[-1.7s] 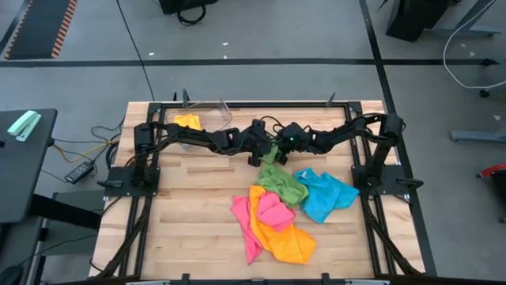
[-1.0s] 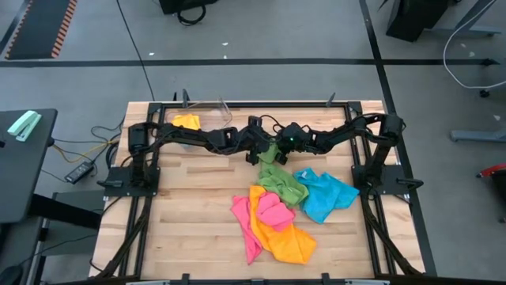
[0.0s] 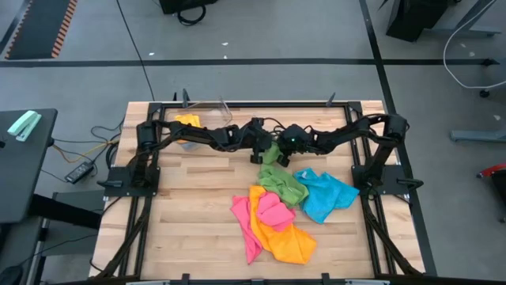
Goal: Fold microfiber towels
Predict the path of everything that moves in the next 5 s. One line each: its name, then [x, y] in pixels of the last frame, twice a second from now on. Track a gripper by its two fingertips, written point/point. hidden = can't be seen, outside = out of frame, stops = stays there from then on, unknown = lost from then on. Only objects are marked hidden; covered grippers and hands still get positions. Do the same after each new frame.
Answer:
robot's left gripper: [271, 137]/[271, 142] [274, 142]/[273, 147] [273, 142]/[273, 147] [273, 142]/[273, 147] [273, 142]/[273, 147] [273, 142]/[272, 147] [267, 146]/[267, 150] stops
robot's right gripper: [276, 146]/[277, 145] [278, 145]/[279, 144] [277, 143]/[278, 141] [271, 152]/[272, 148] [267, 154]/[270, 143] [272, 157]/[274, 148] [272, 156]/[275, 147] [271, 156]/[274, 147] [274, 139]/[278, 131] [280, 138]/[284, 130] [271, 140]/[275, 132]

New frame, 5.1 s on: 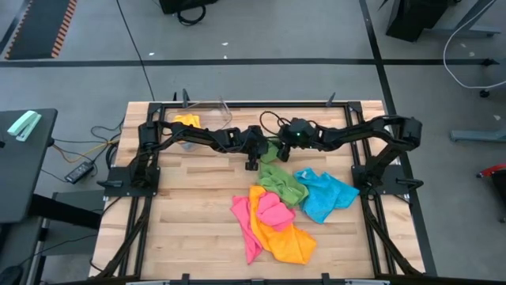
robot's left gripper: [265, 148]/[264, 151] [265, 148]/[264, 151] [264, 148]/[264, 151] [262, 149]/[262, 152] [263, 146]/[263, 149] [264, 142]/[264, 145] [263, 138]/[263, 141] [263, 138]/[263, 141] [259, 139]/[259, 142] [257, 150]/[256, 153] [267, 136]/[266, 142]
robot's right gripper: [272, 143]/[276, 134] [282, 141]/[287, 133] [268, 140]/[272, 131] [268, 150]/[272, 142] [269, 140]/[272, 131] [273, 153]/[271, 143] [274, 161]/[269, 148] [280, 158]/[273, 147] [277, 156]/[274, 150] [276, 149]/[275, 147] [288, 144]/[287, 142]

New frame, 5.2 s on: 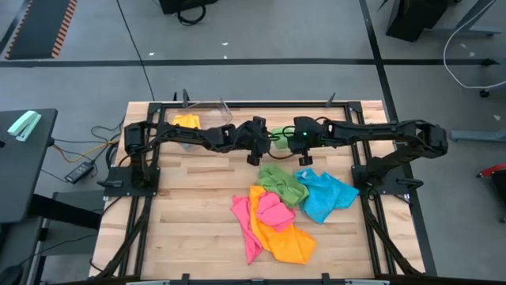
green microfiber towel: [279, 139] [279, 139] [279, 139] [271, 138] [240, 122] [209, 106] [198, 104] [197, 106] [203, 107] [208, 109] [211, 110]
robot's left gripper: [272, 134]/[270, 146] [280, 130]/[278, 148] [280, 132]/[278, 146] [274, 136]/[274, 143] [242, 123]/[242, 127] [197, 110]/[199, 113] [186, 101]/[187, 104] [190, 106]/[191, 108] [211, 109]/[212, 111] [208, 113]/[209, 116] [208, 113]/[209, 116]
robot's right gripper: [289, 144]/[289, 142] [284, 141]/[284, 139] [280, 144]/[280, 142] [278, 147]/[278, 138] [282, 139]/[282, 126] [282, 140]/[282, 127] [281, 140]/[282, 126] [280, 138]/[281, 125] [280, 139]/[281, 126] [289, 153]/[289, 141] [287, 154]/[287, 142]

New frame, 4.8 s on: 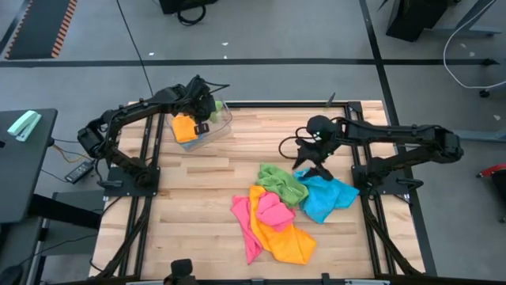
green microfiber towel: [211, 110] [212, 111] [215, 112] [214, 112] [213, 111] [213, 109] [214, 114] [213, 118] stops
robot's right gripper: [299, 180]/[292, 169] [282, 141]/[285, 129] [280, 145]/[282, 133] stops

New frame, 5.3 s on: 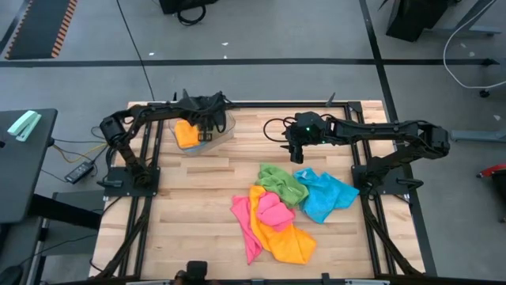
robot's left gripper: [209, 118]/[209, 124] [215, 126]/[216, 128] [216, 125]/[217, 126] [219, 130]/[220, 130] [218, 130]/[219, 131] [219, 137]/[219, 137] [217, 135]/[220, 138] [216, 131]/[220, 136] [214, 130]/[219, 136] [214, 128]/[218, 134] [211, 125]/[216, 132]

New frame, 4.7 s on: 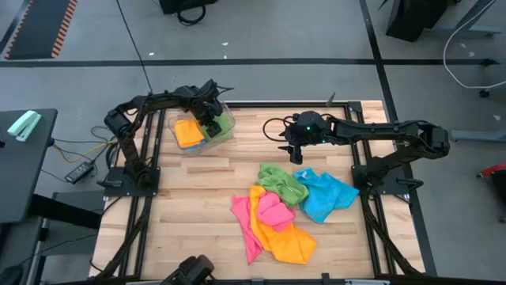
robot's left gripper: [213, 126]/[218, 133] [212, 123]/[217, 132] [213, 116]/[218, 125] [217, 124]/[218, 132] [213, 115]/[215, 120] [215, 119]/[216, 122] [223, 119]/[223, 123] [236, 146]/[235, 151] [238, 185]/[237, 189] [239, 192]/[238, 196] [236, 197]/[235, 203]

